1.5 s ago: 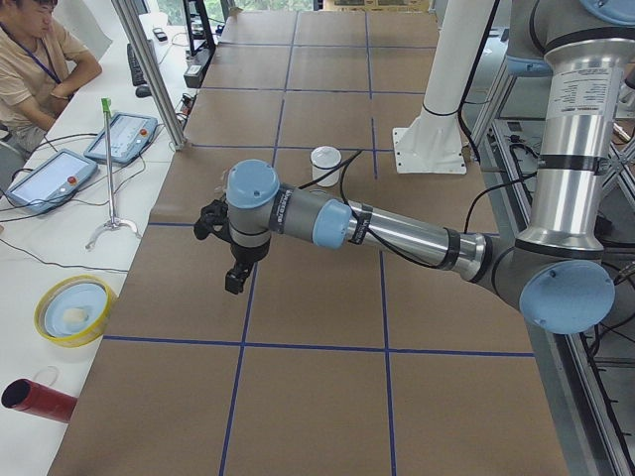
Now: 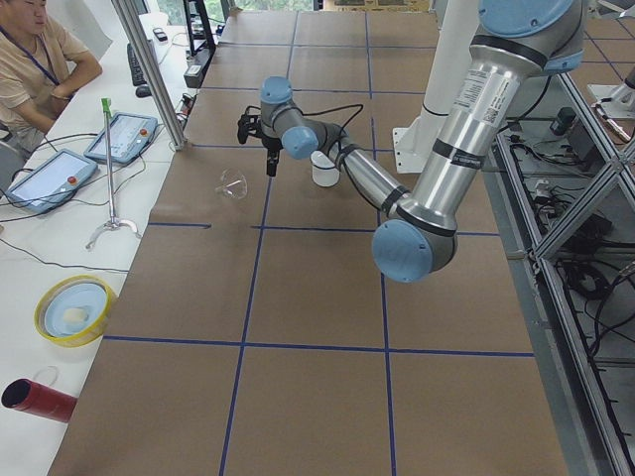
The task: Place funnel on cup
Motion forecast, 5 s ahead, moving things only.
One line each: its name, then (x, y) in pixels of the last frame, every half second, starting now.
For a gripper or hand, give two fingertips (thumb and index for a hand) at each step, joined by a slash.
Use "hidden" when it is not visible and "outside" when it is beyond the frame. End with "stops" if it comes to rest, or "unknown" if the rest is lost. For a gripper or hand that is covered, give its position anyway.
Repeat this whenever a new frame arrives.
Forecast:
white round lid: (325, 156) (325, 156) (325, 156) (325, 156) (325, 156) (325, 156) (325, 156) (325, 156) (325, 152) (322, 144) (320, 138)
human hand on the right: (52, 94)/(55, 111) (52, 94)/(55, 111) (52, 94)/(55, 111) (52, 95)/(54, 111) (52, 95)/(54, 112) (50, 96)/(51, 113) (49, 98)/(49, 115) (44, 95)/(40, 109) (40, 90)/(31, 101) (39, 86)/(29, 97) (39, 84)/(28, 94)
robot's left gripper: (274, 174)/(278, 152) (305, 152)/(304, 133) (320, 155)/(317, 138) (326, 158)/(323, 140) (328, 160)/(325, 144) (327, 159)/(325, 146) (327, 159)/(325, 146) (326, 157)/(325, 149) (326, 156)/(325, 149) (327, 147)/(326, 140) (321, 138)/(323, 130)

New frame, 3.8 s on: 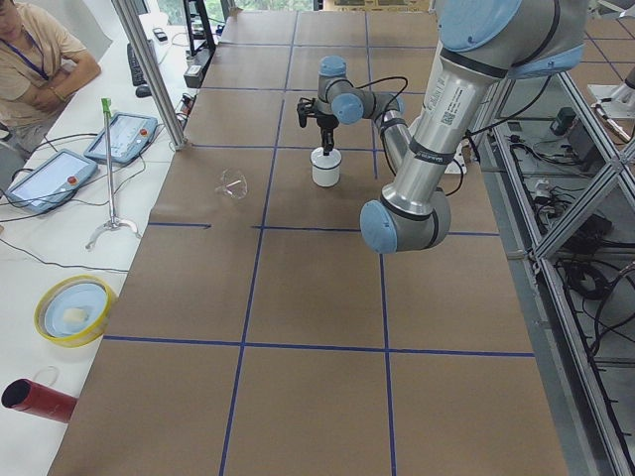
white round lid: (325, 156) (323, 147) (321, 139) (316, 156) (310, 185) (307, 206) (313, 209) stops
human hand on the left: (60, 76)/(67, 72) (61, 72)/(69, 68) (63, 67)/(71, 63) (64, 65)/(72, 61) (66, 65)/(74, 61) (64, 71)/(71, 68) (56, 89)/(63, 90) outside outside outside outside
human hand on the right: (40, 91)/(32, 103) (39, 88)/(30, 99) (39, 84)/(28, 95) (39, 86)/(27, 96) (39, 90)/(27, 100) (37, 92)/(25, 102) (31, 90)/(18, 99) outside outside outside outside
robot's left gripper: (327, 157)/(325, 149) (326, 154)/(325, 147) (323, 132)/(323, 125) (322, 159)/(325, 152) (307, 188)/(310, 180) (306, 205)/(309, 198) (312, 208)/(315, 201) (313, 210)/(316, 203) (312, 208)/(316, 196) (296, 183)/(295, 162) (276, 156)/(264, 134)

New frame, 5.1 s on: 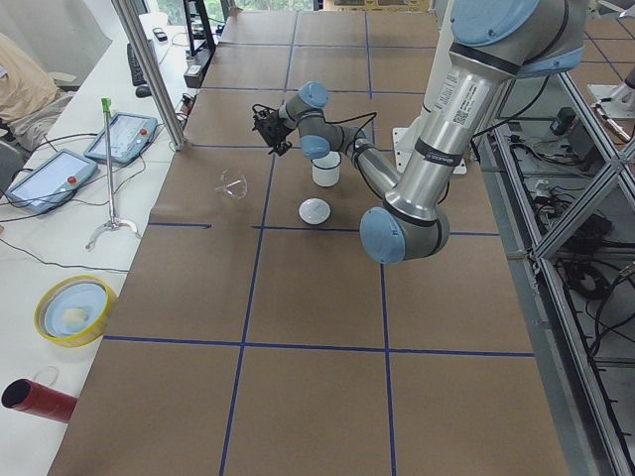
clear funnel: (232, 184) (232, 184) (232, 184) (232, 176) (231, 162) (232, 149) (267, 139) (303, 129) (323, 129) (321, 143) (322, 150)
human hand on the right: outside outside outside outside outside (32, 87)/(28, 100) (36, 87)/(32, 101) (40, 87)/(36, 101) (44, 86)/(39, 99) stops
robot's left gripper: (271, 154)/(257, 133) (247, 167)/(230, 148) (236, 182)/(220, 165) (228, 178)/(219, 169) (217, 169)/(216, 169) (225, 137)/(224, 136) (260, 98)/(260, 97) (299, 98)/(298, 97) (318, 121)/(318, 121) (316, 134)/(316, 134) (318, 141)/(317, 141)

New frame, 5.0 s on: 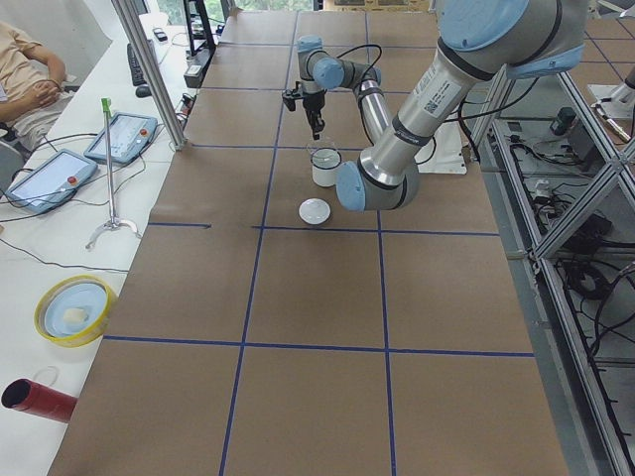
robot's left gripper: (317, 141)/(317, 141) (321, 145)/(321, 145) (322, 146)/(322, 145) (327, 146)/(323, 136) (303, 146)/(307, 128) (257, 212)/(273, 190) (263, 325)/(277, 291) (295, 371)/(307, 334) (298, 375)/(309, 338) (295, 373)/(308, 336) (294, 371)/(307, 334)

